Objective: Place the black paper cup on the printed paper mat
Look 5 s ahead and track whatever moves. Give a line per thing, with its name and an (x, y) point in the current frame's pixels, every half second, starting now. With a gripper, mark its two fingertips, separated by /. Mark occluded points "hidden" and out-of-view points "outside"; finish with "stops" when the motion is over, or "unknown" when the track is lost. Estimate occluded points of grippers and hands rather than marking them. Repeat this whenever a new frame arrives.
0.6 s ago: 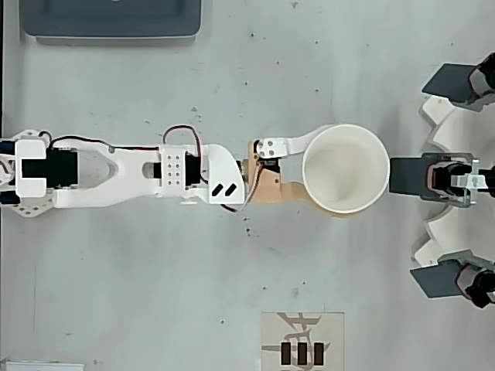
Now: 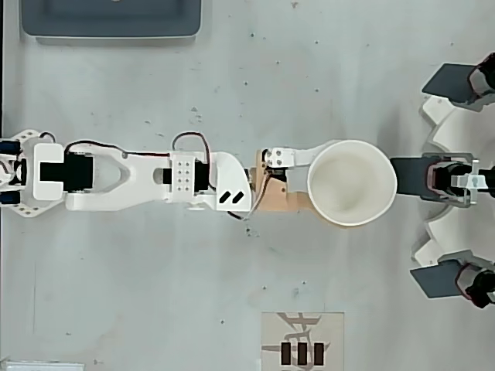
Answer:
black paper cup with white interior: (352, 182) (336, 182) (321, 182) (284, 191) (247, 214) (227, 257) (224, 298) (251, 339) (274, 363) (291, 368) (299, 368)
gripper: (350, 187)/(350, 181) (342, 187)/(342, 181) (322, 188)/(322, 182) (290, 193)/(290, 187) (252, 219)/(253, 215) (232, 258)/(233, 254) (229, 298)/(231, 294) (258, 340)/(260, 336) outside outside outside

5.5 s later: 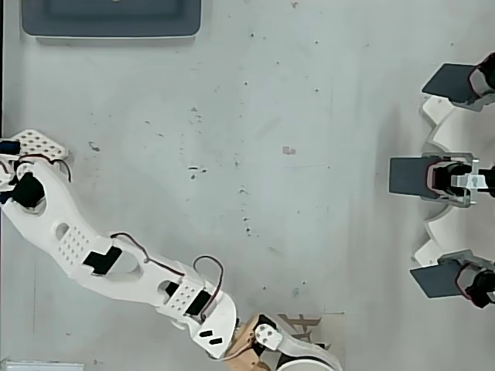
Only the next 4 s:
gripper: outside outside/(326, 369) outside/(327, 348) outside/(300, 329) (231, 358)/(270, 307) (242, 286)/(265, 231) (262, 210)/(267, 158) (310, 196)/(313, 151) (330, 182)/(330, 148)

